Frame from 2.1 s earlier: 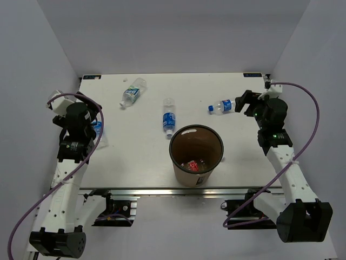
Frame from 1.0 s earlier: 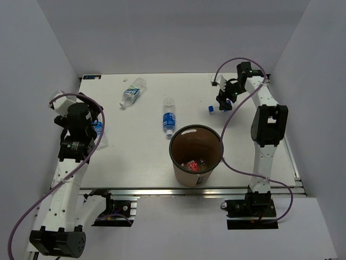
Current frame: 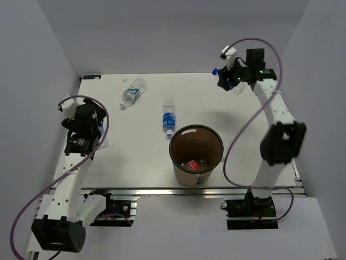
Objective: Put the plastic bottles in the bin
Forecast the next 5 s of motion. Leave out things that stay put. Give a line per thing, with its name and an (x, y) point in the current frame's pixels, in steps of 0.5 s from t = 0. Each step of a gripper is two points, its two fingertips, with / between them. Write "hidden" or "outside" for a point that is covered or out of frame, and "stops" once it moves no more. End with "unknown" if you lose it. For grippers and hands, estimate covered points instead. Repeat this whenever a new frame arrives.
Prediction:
clear bottle with blue cap: (230, 81) (201, 121) (173, 173) (164, 237) hidden hidden hidden hidden hidden hidden hidden
blue-label bottle with white cap: (211, 146) (211, 146) (211, 146) (211, 146) (211, 146) (211, 146) (211, 146) hidden hidden (217, 137) (216, 94)
robot's left gripper: (82, 122)/(97, 108) (90, 126)/(104, 113) (90, 126)/(104, 113) (93, 126)/(107, 114) (93, 127)/(108, 115) (93, 127)/(108, 115) (93, 126)/(108, 114) (94, 126)/(109, 114) (95, 126)/(109, 115) (95, 127)/(110, 116) (98, 126)/(113, 115)
robot's right gripper: (217, 84)/(226, 76) (194, 116)/(198, 102) (189, 117)/(195, 97) (195, 103)/(207, 88) (207, 100)/(222, 93) (210, 119)/(223, 115) (203, 129)/(215, 123) (202, 139)/(214, 132) (201, 147)/(211, 139) (205, 145)/(213, 139) (214, 97)/(226, 87)

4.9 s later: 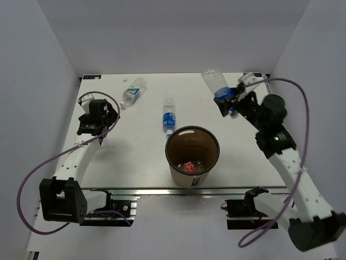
blue-label bottle with white cap: (220, 91) (189, 119) (191, 123) (190, 122) (191, 134) (193, 155) (190, 164) stops
blue-label bottle with white cap: (99, 132) (99, 132) (99, 132) (99, 132) (99, 132) (99, 132) (99, 132) hidden hidden (107, 93) (193, 94)
robot's left gripper: (98, 126)/(113, 115) (91, 132)/(105, 120) (91, 132)/(105, 120) (91, 132)/(105, 119) (91, 131)/(105, 119) (89, 133)/(102, 120) (82, 136)/(93, 121) (86, 145)/(97, 132) (90, 146)/(100, 136) (103, 122)/(112, 114) (175, 108)/(185, 112)
robot's right gripper: (214, 98)/(226, 89) (192, 131)/(193, 118) (194, 136)/(194, 121) (192, 134)/(192, 119) (193, 143)/(189, 128) (194, 149)/(189, 128) (190, 87)/(202, 74) (199, 90)/(211, 83) (201, 94)/(212, 88) (203, 99)/(214, 90) (204, 98)/(215, 92)

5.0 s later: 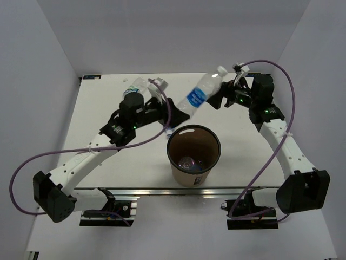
blue-label bottle with white cap: (200, 94) (204, 124) (204, 135) (190, 149) (190, 151) stops
square bottle with green-blue label: (133, 93) (133, 93) (133, 93) (133, 93) (133, 93) (133, 93) (136, 85) (161, 69) (207, 112) (208, 135) (202, 152)
robot's left gripper: (179, 110)/(188, 115) (185, 135)/(190, 144) (183, 137)/(191, 151) (154, 105)/(172, 110) (120, 85)/(135, 83) (130, 91)/(142, 91) (135, 93)/(143, 94) (168, 61)/(176, 71) (209, 109)/(215, 119) (210, 125)/(218, 141) (207, 130)/(216, 145)
robot's right gripper: (204, 98)/(215, 92) (225, 84)/(239, 82) (223, 82)/(235, 80) (221, 84)/(232, 82) (207, 91)/(219, 87) (209, 95)/(221, 91) (209, 98)/(222, 93) (214, 105)/(227, 101) (223, 109)/(238, 106) stops

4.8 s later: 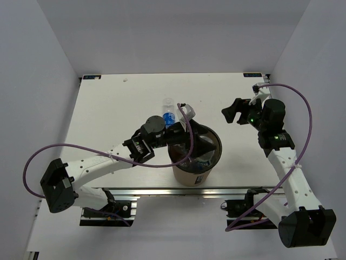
square bottle with green-blue label: (202, 151) (201, 155) (201, 155) (201, 155) (201, 155) (201, 155) (201, 155) (201, 155) (203, 155) (202, 155) (199, 158)
blue-label bottle with white cap: (169, 118) (169, 118) (169, 118) (169, 118) (168, 114) (169, 100) (187, 121) (193, 136) (192, 139) (191, 141) (192, 143)
robot's left gripper: (209, 131)/(217, 146) (188, 100)/(205, 111) (160, 85)/(176, 84) (161, 104)/(175, 103) (164, 104)/(173, 104) (160, 64)/(170, 65) (197, 93)/(204, 100) (196, 113)/(203, 121) (193, 115)/(201, 125) (192, 118)/(200, 129) (202, 120)/(210, 130)

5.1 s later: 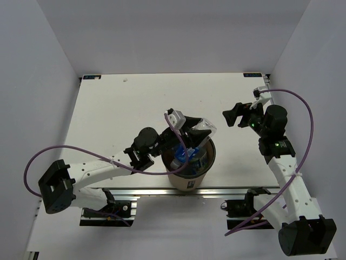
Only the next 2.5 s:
robot's left gripper: (203, 120)/(211, 130) (200, 119)/(212, 136) (201, 118)/(212, 136) (200, 119)/(212, 138) (187, 104)/(204, 120) (113, 71)/(133, 64)

